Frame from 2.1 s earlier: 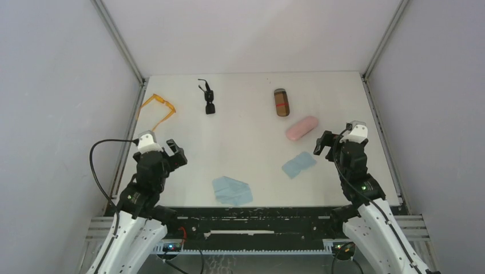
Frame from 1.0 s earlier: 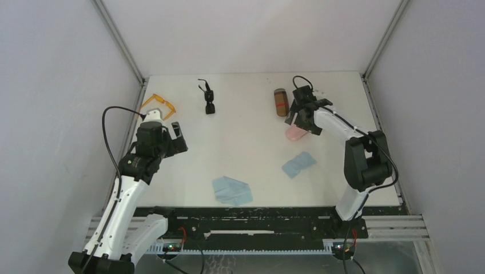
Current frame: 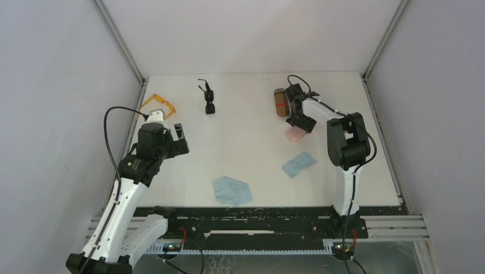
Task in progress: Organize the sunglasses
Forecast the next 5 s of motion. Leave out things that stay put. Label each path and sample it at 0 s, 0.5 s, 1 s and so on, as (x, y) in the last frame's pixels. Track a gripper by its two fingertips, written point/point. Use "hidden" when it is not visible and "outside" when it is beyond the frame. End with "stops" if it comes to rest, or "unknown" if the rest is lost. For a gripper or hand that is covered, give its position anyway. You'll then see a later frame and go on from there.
pink glasses case: (302, 127) (292, 134) (258, 155) (258, 157) (258, 157) (258, 157) (258, 157) (258, 157) (257, 157) (254, 153) (247, 142)
left gripper: (177, 124)/(187, 145) (174, 125)/(186, 146) (169, 129)/(185, 148) (170, 133)/(188, 150) (194, 130)/(209, 149) (233, 131)/(240, 151) (262, 132)/(262, 154) (268, 132)/(266, 155) (269, 137)/(266, 157) (265, 140)/(262, 155) (254, 135)/(255, 144)
right gripper: (289, 122)/(308, 132) (280, 135)/(302, 135) (249, 159)/(270, 155) (244, 162)/(269, 157) (258, 153)/(273, 154) (277, 153)/(292, 158) (290, 155)/(305, 161) (290, 157)/(305, 163) (291, 158)/(305, 164) (294, 155)/(303, 161) (300, 145)/(294, 149)

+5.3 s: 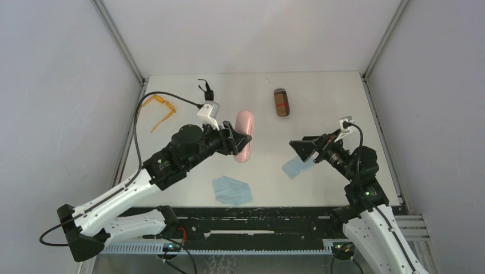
pink glasses case: (243, 136) (245, 146) (247, 153) (248, 154) (249, 154) (249, 151) (244, 138) (246, 143) (251, 150) (252, 152) (251, 140)
left gripper: (247, 133)/(252, 139) (245, 141)/(250, 152) (243, 146)/(249, 163) (244, 147)/(250, 165) (245, 148)/(250, 164) (245, 145)/(251, 159) (244, 136)/(250, 144) (243, 138)/(251, 152) (247, 143)/(253, 161) (249, 145)/(253, 163) (246, 136)/(252, 148)
right gripper: (303, 139)/(289, 143) (277, 143)/(272, 158) (258, 144)/(259, 166) (255, 140)/(253, 161) (255, 141)/(252, 160) (256, 141)/(252, 155) (267, 127)/(263, 132) (265, 130)/(258, 151) (260, 135)/(254, 158) (258, 138)/(254, 158) (258, 131)/(252, 143)

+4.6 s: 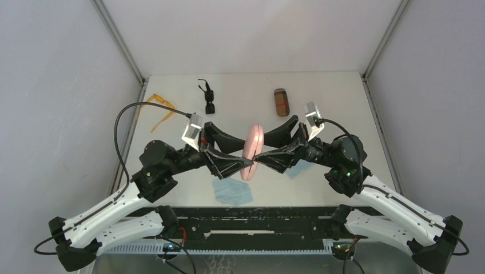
pink glasses case: (252, 152) (250, 137) (256, 131) (252, 128) (259, 148) (257, 153) (255, 159) (254, 162) (254, 162) (254, 163) (253, 157)
left gripper: (249, 145)/(253, 163) (245, 133)/(251, 143) (221, 125)/(241, 138) (179, 139)/(203, 143) (182, 156)/(197, 154) (186, 157)/(202, 156) (189, 155)/(207, 156) (198, 152)/(214, 157) (208, 150)/(222, 159) (218, 147)/(230, 161) (217, 144)/(229, 159)
right gripper: (258, 139)/(254, 158) (258, 129)/(251, 139) (263, 126)/(256, 133) (250, 126)/(243, 135) (254, 140)/(253, 154) (253, 145)/(253, 160) (242, 145)/(238, 171) (247, 148)/(243, 174) (258, 154)/(255, 173) (269, 159)/(267, 171) (271, 153)/(270, 163)

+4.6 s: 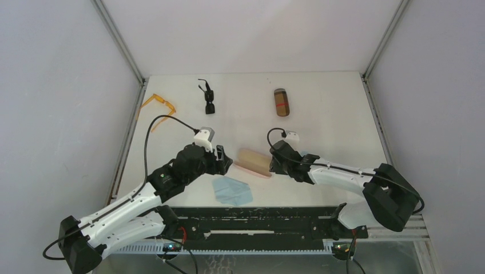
pink glasses case: (254, 163) (253, 154) (251, 146) (251, 142) stops
left gripper: (221, 146)/(232, 161) (216, 144)/(228, 159) (211, 141)/(224, 156) (206, 136)/(219, 151) (201, 127)/(214, 145) (196, 119)/(208, 139) (185, 102)/(195, 122) (171, 83)/(181, 103) (169, 84)/(178, 105) (192, 100)/(200, 123) (219, 152)/(223, 174)
right gripper: (272, 160)/(271, 171) (271, 150)/(270, 160) (269, 139)/(270, 149) (272, 134)/(275, 144) (276, 133)/(283, 143) (281, 133)/(291, 142) (296, 123)/(297, 132) (314, 111)/(303, 119) (316, 112)/(303, 119) (306, 132)/(296, 135) (295, 147)/(286, 152)

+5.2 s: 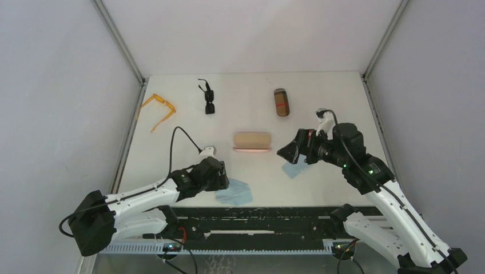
left gripper: (224, 163)/(228, 185) (224, 173)/(227, 188) (224, 176)/(227, 188) (224, 180)/(225, 188) (224, 184)/(224, 188) (224, 184)/(224, 187) stops
right gripper: (288, 148)/(277, 153) (301, 124)/(290, 133) (303, 123)/(292, 132) (283, 150)/(283, 159) (262, 178)/(275, 186) (238, 184)/(250, 194) (228, 184)/(240, 195) (228, 181)/(242, 194) (230, 180)/(244, 192) (235, 178)/(246, 189) (243, 176)/(251, 184)

